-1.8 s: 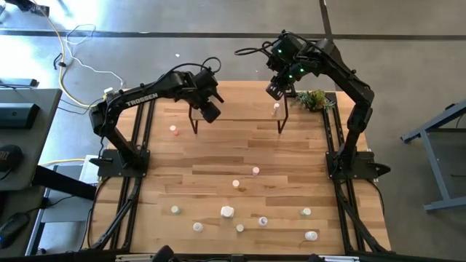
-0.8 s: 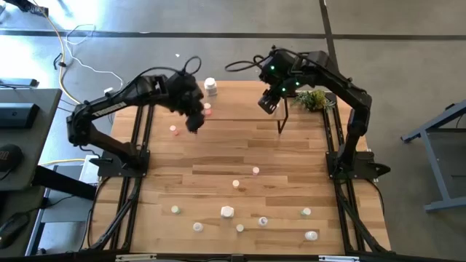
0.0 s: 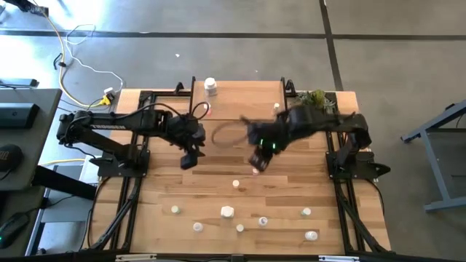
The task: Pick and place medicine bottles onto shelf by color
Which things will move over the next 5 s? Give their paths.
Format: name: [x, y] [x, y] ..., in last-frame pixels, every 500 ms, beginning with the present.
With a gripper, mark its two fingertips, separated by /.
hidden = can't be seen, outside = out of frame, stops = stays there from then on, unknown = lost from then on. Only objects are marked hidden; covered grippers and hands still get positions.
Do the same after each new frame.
robot's left gripper: [204, 146]/[204, 155] [203, 149]/[203, 158] [203, 149]/[203, 159] [203, 149]/[203, 159] [203, 149]/[203, 158] [203, 149]/[203, 158] [203, 149]/[203, 158] [203, 149]/[203, 158] [204, 148]/[203, 157] [203, 137]/[204, 146] [202, 130]/[204, 138]
robot's right gripper: [259, 159]/[263, 154] [273, 200]/[277, 194] [269, 221]/[277, 212] [259, 225]/[268, 218] [259, 223]/[268, 217] [260, 222]/[269, 217] [263, 222]/[268, 219] [260, 209]/[265, 205] [250, 181]/[254, 177] [248, 147]/[252, 143] [252, 108]/[256, 104]

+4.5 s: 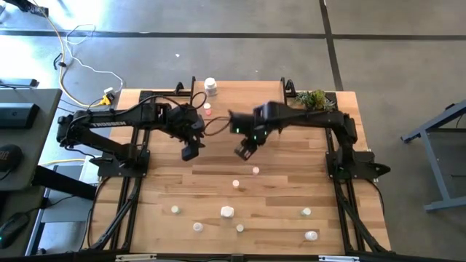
robot's left gripper: [203, 137]/[204, 146] [202, 130]/[204, 138] [202, 128]/[204, 136] [201, 126]/[204, 134] [201, 126]/[204, 134] [201, 126]/[204, 134] [201, 126]/[204, 134] [201, 126]/[204, 134] [202, 131]/[204, 139] [204, 151]/[204, 160] [204, 168]/[202, 177]
robot's right gripper: [248, 147]/[252, 143] [252, 108]/[256, 104] [268, 85]/[272, 82] [268, 88]/[272, 85] [266, 92]/[269, 89] [266, 92]/[270, 89] [266, 92]/[272, 86] [267, 90]/[273, 84] [270, 85]/[277, 79] [267, 93]/[274, 86] [259, 115]/[266, 108]

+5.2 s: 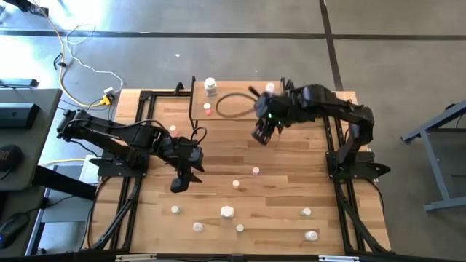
large white bottle with blue label: [227, 213] [227, 213] [227, 213] [227, 213] [226, 216] [224, 220] [223, 224] stops
robot's left gripper: [204, 172]/[201, 182] [212, 179]/[207, 194] [218, 193]/[212, 208] [224, 204]/[219, 219] [229, 207]/[224, 222] [231, 206]/[226, 220] [226, 208]/[222, 222] [218, 210]/[225, 220] stops
robot's right gripper: [257, 126]/[264, 117] [258, 143]/[266, 133] [258, 151]/[266, 141] [257, 153]/[264, 142] [256, 153]/[263, 141] [256, 153]/[263, 142] [256, 152]/[263, 141] stops

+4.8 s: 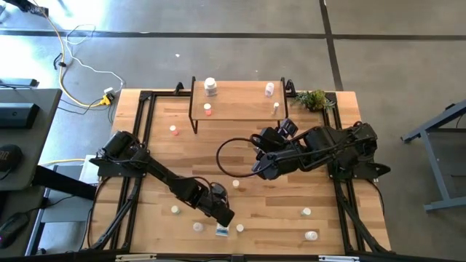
robot's left gripper: [218, 211]/[228, 218] [217, 214]/[227, 221] [212, 209]/[221, 218] [215, 195]/[221, 206] [210, 174]/[213, 187] [198, 157]/[200, 171] [192, 152]/[192, 166] stops
robot's right gripper: [255, 149]/[263, 138] [255, 149]/[263, 138] [255, 149]/[263, 138] [256, 159]/[263, 148] [253, 172]/[260, 163] [246, 184]/[254, 176] [235, 185]/[243, 177] [234, 187]/[240, 179] stops

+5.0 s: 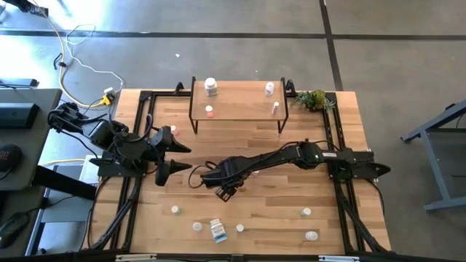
robot's left gripper: [192, 152]/[192, 167] [192, 152]/[192, 167] [191, 152]/[191, 166] [190, 149]/[192, 164] [191, 132]/[196, 147] [194, 123]/[201, 135] [196, 119]/[204, 130] stops
robot's right gripper: [233, 187]/[240, 180] [235, 186]/[238, 183] [237, 186]/[241, 182] [237, 167]/[241, 163] [245, 131]/[249, 127] [258, 105]/[260, 100] [261, 99]/[263, 95] [259, 102]/[261, 98] [261, 99]/[263, 95] stops

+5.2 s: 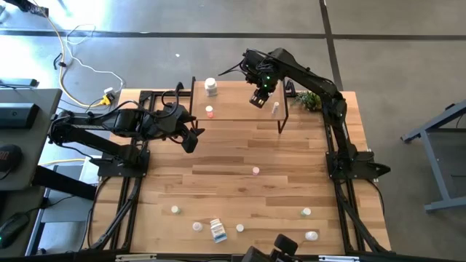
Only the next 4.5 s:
robot's left gripper: [196, 118]/[204, 129] [196, 118]/[204, 129] [196, 118]/[204, 129] [196, 118]/[204, 129] [196, 119]/[204, 129] [196, 121]/[204, 132] [197, 127]/[204, 139] [195, 144]/[201, 155] [185, 165]/[191, 176] [173, 182]/[177, 194]
robot's right gripper: [261, 99]/[264, 93] [261, 98]/[265, 93] [261, 98]/[265, 92] [261, 98]/[264, 92] [261, 94]/[265, 88] [266, 91]/[270, 84] [278, 104]/[282, 98] [288, 115]/[293, 110] [292, 120]/[297, 116] [287, 123]/[292, 119]

